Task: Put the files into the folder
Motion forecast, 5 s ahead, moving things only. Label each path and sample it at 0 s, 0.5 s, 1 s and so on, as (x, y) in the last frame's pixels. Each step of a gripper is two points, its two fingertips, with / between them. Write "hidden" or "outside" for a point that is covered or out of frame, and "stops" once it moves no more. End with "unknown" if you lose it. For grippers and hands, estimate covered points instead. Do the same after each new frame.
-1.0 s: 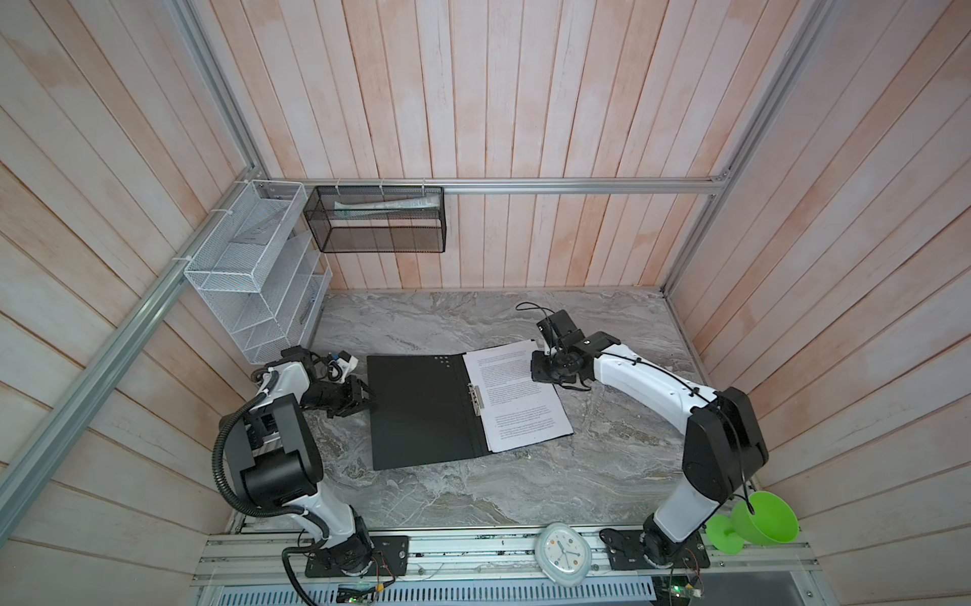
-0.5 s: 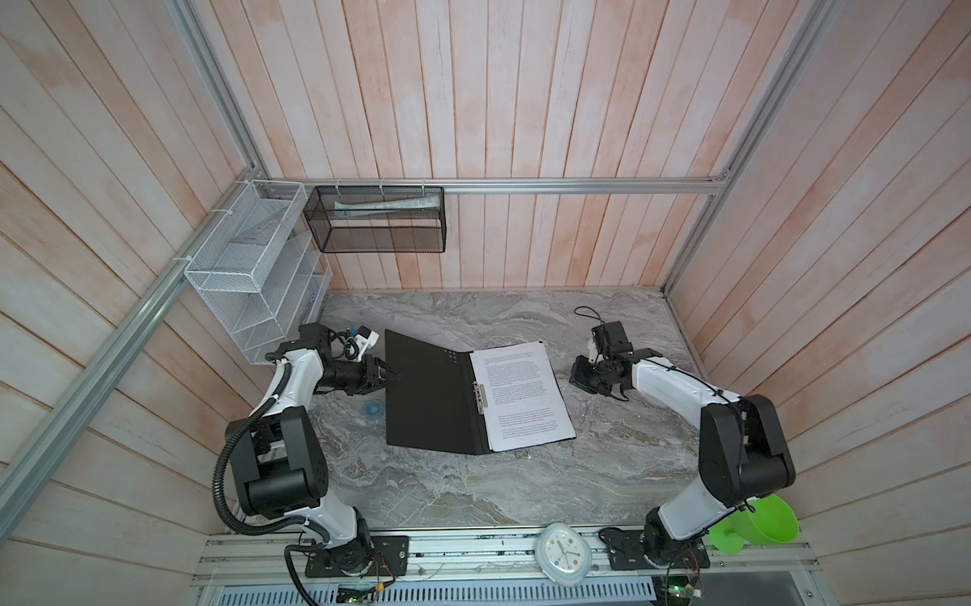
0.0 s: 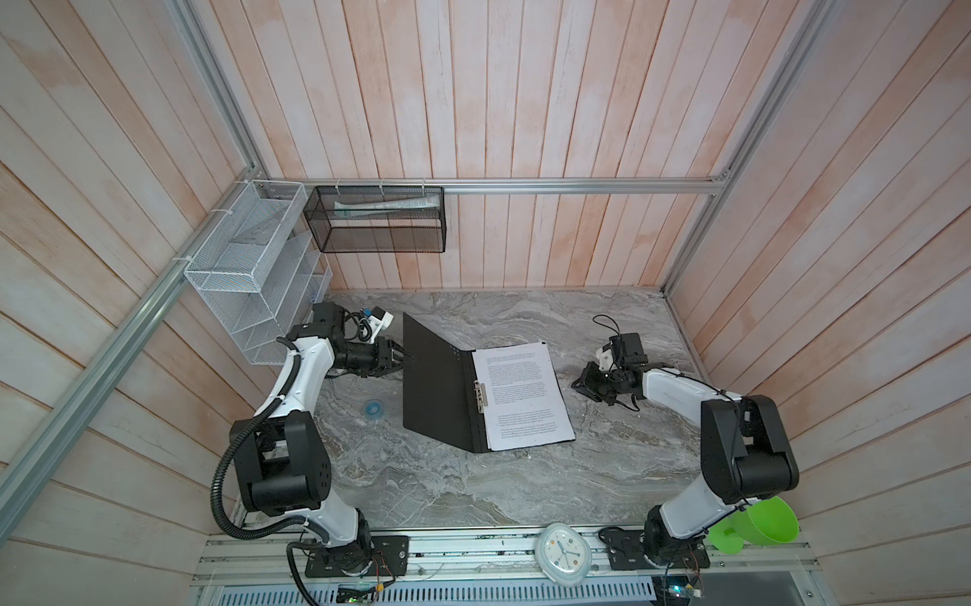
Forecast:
blue folder: (485, 392) (495, 389) (503, 387) (509, 387) (512, 386) (514, 385) (515, 385) (516, 385) (518, 388) stops
robot's left gripper: (410, 364)/(416, 360) (428, 352)/(434, 348) (452, 340)/(459, 337) (486, 336)/(494, 335) (492, 337)/(500, 336) (479, 335)/(489, 336) (449, 340)/(462, 341) (444, 358)/(462, 360) (437, 371)/(457, 371) stops
robot's right gripper: (572, 386)/(576, 389) (566, 395)/(570, 398) (569, 396)/(572, 399) (566, 384)/(569, 387) (532, 372)/(534, 375) (517, 364)/(519, 367) (518, 366)/(520, 369) (528, 367)/(530, 370) (546, 372)/(549, 376) (560, 378)/(564, 380) (572, 376)/(576, 378)

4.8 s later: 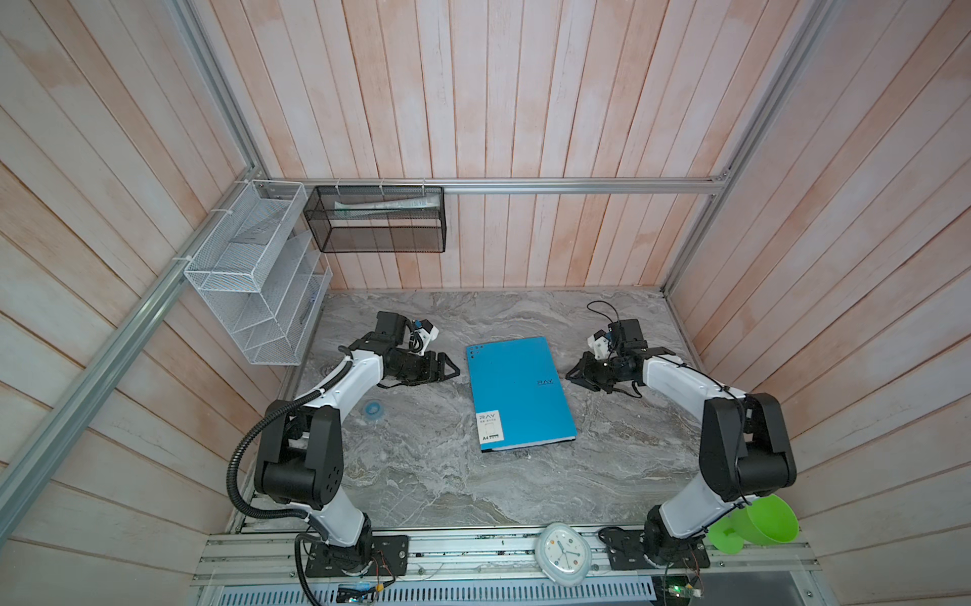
robot's left gripper: (439, 377)/(459, 373) (449, 386)/(473, 379) (463, 388)/(485, 382) (471, 390)/(493, 383) (487, 382)/(509, 375) (482, 395)/(505, 387) (486, 406)/(509, 397) (485, 395)/(509, 389) (421, 340)/(450, 338) (359, 354)/(393, 354) (352, 375)/(385, 376)
robot's right gripper: (567, 377)/(570, 379) (570, 386)/(574, 390) (561, 403)/(566, 407) (561, 407)/(566, 410) (566, 405)/(571, 409) (583, 395)/(588, 399) (576, 393)/(581, 397) (569, 385)/(574, 390) (581, 340)/(601, 349) (603, 350)/(637, 350) (628, 378)/(665, 383)

